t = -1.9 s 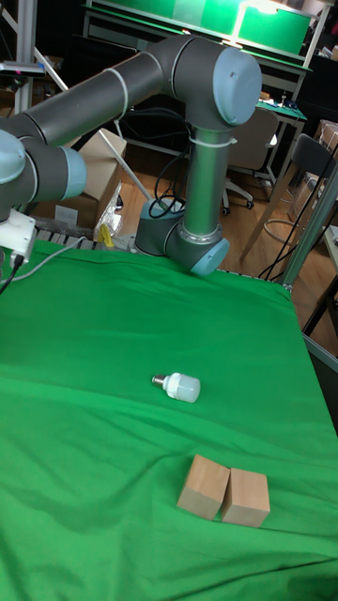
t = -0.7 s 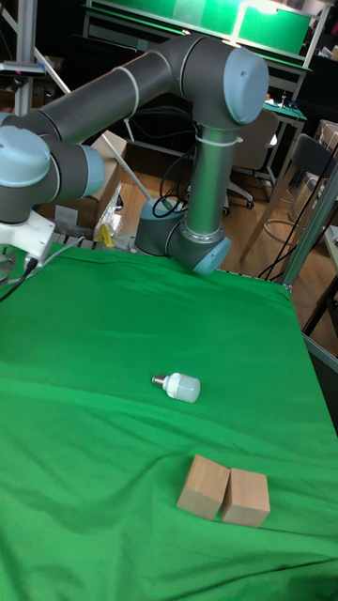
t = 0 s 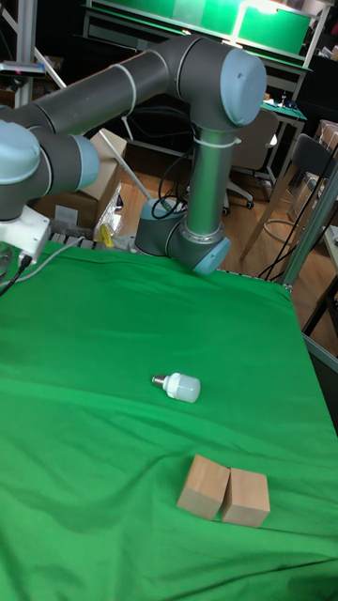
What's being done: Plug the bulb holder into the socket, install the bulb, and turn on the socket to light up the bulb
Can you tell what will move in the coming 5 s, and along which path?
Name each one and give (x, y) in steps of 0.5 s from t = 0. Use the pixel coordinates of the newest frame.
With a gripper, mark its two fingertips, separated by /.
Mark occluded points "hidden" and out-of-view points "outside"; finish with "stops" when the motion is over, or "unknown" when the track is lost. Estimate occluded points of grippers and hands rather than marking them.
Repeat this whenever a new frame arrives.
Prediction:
black two-finger gripper: outside outside outside (2, 346)/(12, 332) (11, 346)/(20, 330) (20, 345)/(29, 329) (44, 348)/(53, 331) (65, 352)/(73, 333) (85, 355)/(92, 336) (106, 359)/(112, 340) (126, 364)/(132, 343)

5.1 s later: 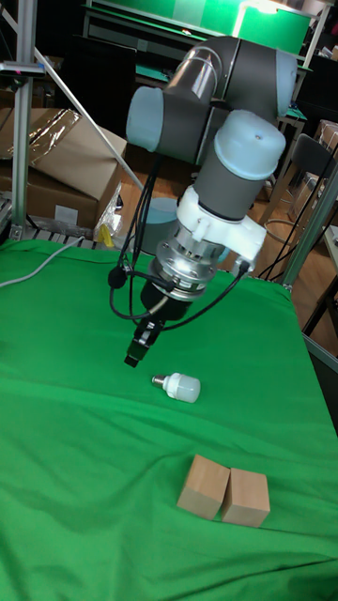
black two-finger gripper: (130, 364)/(136, 344) (151, 370)/(157, 349) (172, 376)/(179, 354) (187, 383)/(194, 359) (201, 389)/(207, 365) (204, 392)/(210, 368) (200, 394)/(207, 369) (202, 394)/(208, 368) (208, 394)/(214, 366) (212, 394)/(216, 366) (203, 395)/(209, 369)

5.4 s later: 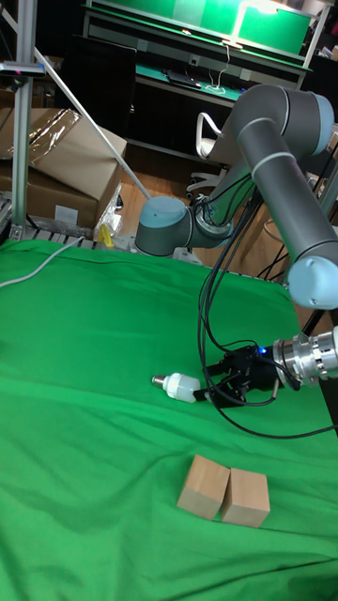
white light bulb: (179, 387) (179, 387) (179, 387) (179, 387) (179, 387) (178, 386) (178, 386) (181, 383) (194, 372) (208, 358) (214, 351)
black two-finger gripper: (195, 396)/(203, 372) (192, 401)/(201, 376) (188, 402)/(197, 377) (185, 401)/(194, 376) (184, 400)/(193, 376) (185, 399)/(193, 378) (185, 398)/(193, 380) (189, 396)/(196, 378) (202, 382)/(208, 365) (217, 365)/(221, 350) (222, 355)/(226, 342)

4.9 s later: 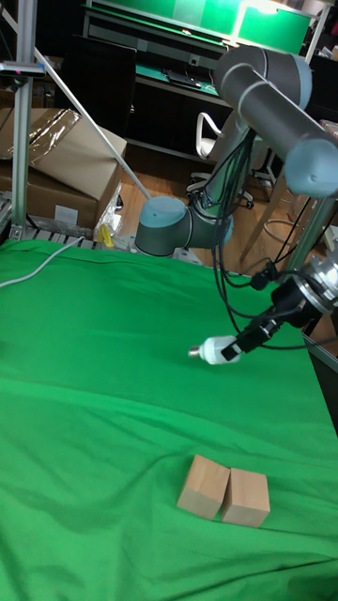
white light bulb: (217, 350) (203, 353) (189, 356) (156, 351) (136, 349) (125, 350) (90, 339) (55, 327) (34, 319) (17, 311) (0, 304)
black two-finger gripper: (226, 355)/(229, 341) (209, 356)/(216, 344) (193, 358)/(204, 347) (156, 350)/(175, 342) (132, 347)/(157, 343) (117, 347)/(146, 346) (81, 335)/(112, 334) (44, 324)/(77, 322) (26, 316)/(52, 314) (13, 310)/(29, 308) (0, 304)/(6, 302)

